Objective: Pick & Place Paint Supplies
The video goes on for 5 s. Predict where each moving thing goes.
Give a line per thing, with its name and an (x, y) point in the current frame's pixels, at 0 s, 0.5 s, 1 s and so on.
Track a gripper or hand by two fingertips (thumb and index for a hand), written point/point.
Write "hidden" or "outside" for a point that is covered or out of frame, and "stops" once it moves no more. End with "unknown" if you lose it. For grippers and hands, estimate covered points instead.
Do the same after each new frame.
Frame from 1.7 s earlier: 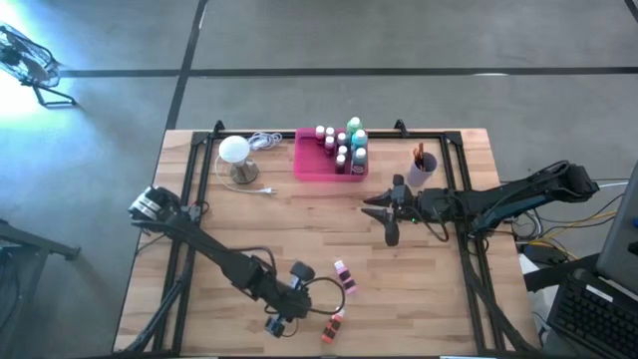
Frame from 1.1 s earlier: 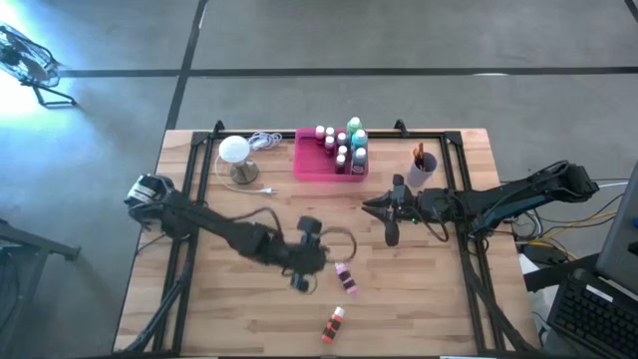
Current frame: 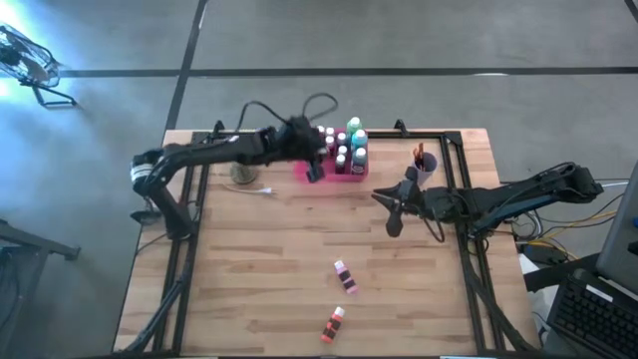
yellow paint bottle: (321, 154) (311, 137) stops
robot's left gripper: (326, 145)/(329, 153) (312, 123)/(315, 129) (310, 125)/(314, 131) (310, 128)/(313, 134) (309, 128)/(313, 134) (307, 127)/(313, 136) (307, 112)/(314, 122) (318, 126)/(322, 137) (314, 156)/(316, 169) (290, 160)/(293, 174) (270, 155)/(274, 170)
robot's right gripper: (371, 196)/(373, 193) (378, 171)/(382, 166) (383, 157)/(390, 152) (382, 160)/(389, 153) (382, 159)/(389, 153) (383, 158)/(388, 154) (384, 158)/(387, 155) (383, 159)/(387, 155) (363, 201)/(365, 196) (351, 246)/(352, 243) (358, 277)/(361, 274)

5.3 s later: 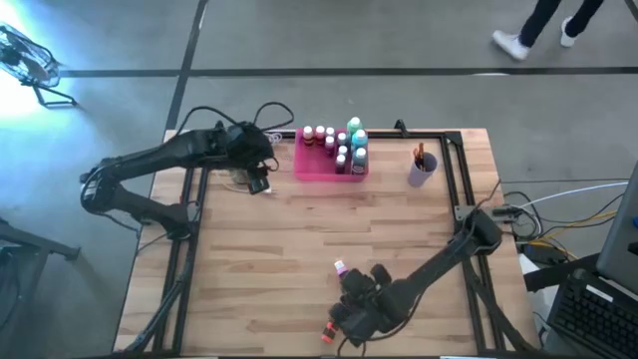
robot's left gripper: (265, 152)/(269, 166) (259, 155)/(264, 169) (259, 156)/(264, 170) (259, 155)/(264, 170) (259, 156)/(264, 170) (262, 159)/(267, 173) (275, 174)/(281, 186) (294, 175)/(297, 186) (303, 205)/(297, 218) (315, 237)/(305, 248) (323, 249)/(312, 261)
robot's right gripper: (345, 290)/(351, 284) (340, 285)/(352, 277) (341, 286)/(355, 278) (348, 284)/(359, 277) (349, 284)/(357, 278) (349, 283)/(356, 277) (350, 284)/(356, 279) (346, 278)/(353, 272) (338, 277)/(345, 269) stops

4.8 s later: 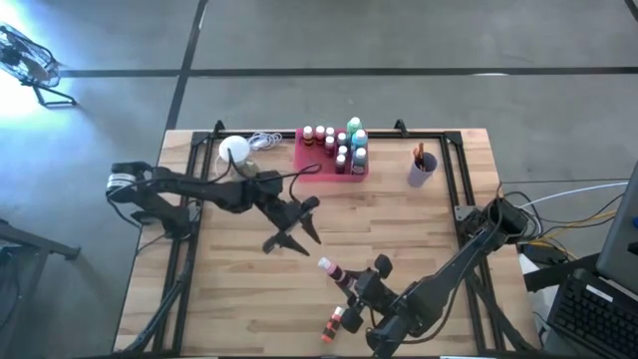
pink paint bottle: (335, 272) (336, 272) (336, 272) (336, 271) (336, 271) (336, 271) (336, 270) (334, 272) (330, 265) (322, 218) (319, 180)
robot's left gripper: (321, 244)/(310, 255) (327, 252)/(316, 265) (330, 255)/(319, 269) (330, 260)/(320, 274) (335, 263)/(325, 277) (334, 262)/(324, 275) (335, 262)/(325, 275) (333, 264)/(327, 273) (329, 264)/(322, 273) (323, 216)/(320, 226) (317, 171)/(316, 181)
robot's right gripper: (337, 279)/(343, 271) (337, 279)/(343, 271) (337, 279)/(343, 271) (336, 277)/(342, 269) (336, 277)/(342, 268) (336, 277)/(342, 268) (336, 278)/(343, 268) (336, 278)/(343, 268) (336, 286)/(343, 274) (362, 265)/(372, 256) (385, 232)/(392, 227)

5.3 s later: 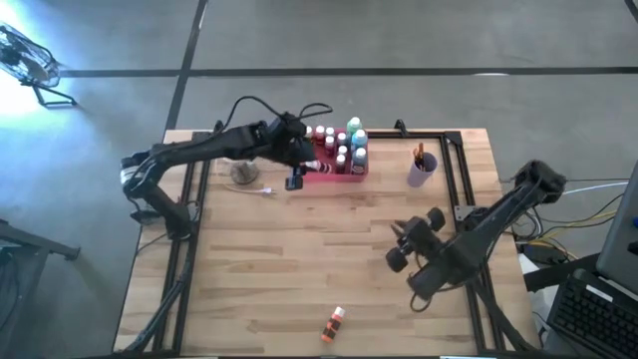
pink paint bottle: (318, 167) (319, 151) (315, 145) (313, 141) (315, 141) (318, 141) (317, 142) (315, 144) (315, 144) (315, 144) hidden
hand on the left: outside outside outside (260, 352)/(252, 342) (263, 350)/(255, 339) (267, 348)/(259, 337) (271, 344)/(263, 333) (276, 340)/(268, 329) (276, 339)/(268, 328) (273, 337)/(266, 325) outside
robot's left gripper: (316, 160)/(315, 169) (319, 144)/(319, 153) (310, 133)/(311, 141) (309, 137)/(309, 145) (310, 137)/(311, 145) (313, 136)/(314, 144) (315, 140)/(316, 147) (314, 136)/(315, 144) (314, 135)/(315, 144) (315, 125)/(316, 135) (314, 118)/(315, 129)
robot's right gripper: (390, 226)/(393, 223) (406, 211)/(407, 210) stops

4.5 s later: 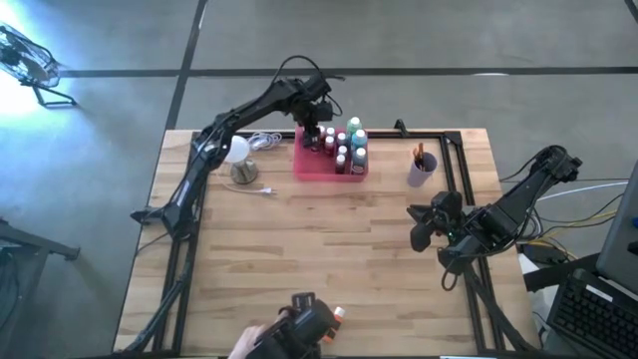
robot's left gripper: (315, 125)/(316, 135) (314, 118)/(315, 129) (320, 133)/(321, 145) (308, 158)/(309, 170) (304, 197)/(303, 211) (283, 242)/(283, 256) (308, 282)/(309, 295) (323, 302)/(327, 314) (332, 317)/(338, 328) (330, 317)/(337, 326) (329, 324)/(336, 334)
robot's right gripper: (408, 209)/(410, 207) (408, 209)/(410, 208) (407, 210)/(410, 207) (406, 211)/(412, 206) (405, 211)/(412, 205) (380, 233)/(385, 220) (377, 237)/(381, 224) (381, 234)/(385, 221) (383, 234)/(388, 219) (383, 231)/(390, 213) (382, 224)/(391, 203)

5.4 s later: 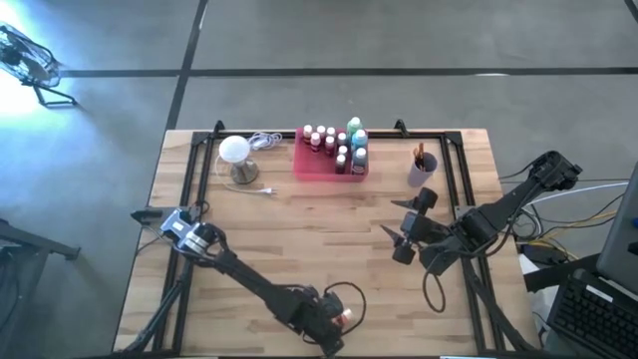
red-orange paint bottle: (336, 323) (334, 309) (334, 292) (320, 266) (314, 244) (319, 235) (325, 229) (329, 232) stops
robot's left gripper: (326, 319)/(332, 329) (324, 308)/(328, 319) (329, 287)/(331, 298) (315, 259)/(318, 269) (313, 236)/(315, 246) (324, 228)/(324, 240) (330, 223)/(329, 235) (335, 226)/(334, 238) stops
robot's right gripper: (381, 225)/(391, 203) (381, 224)/(391, 203) (380, 224)/(388, 205) (375, 230)/(385, 211) (350, 246)/(358, 225) (332, 243)/(340, 221) (326, 240)/(333, 219) (320, 239)/(326, 221) stops

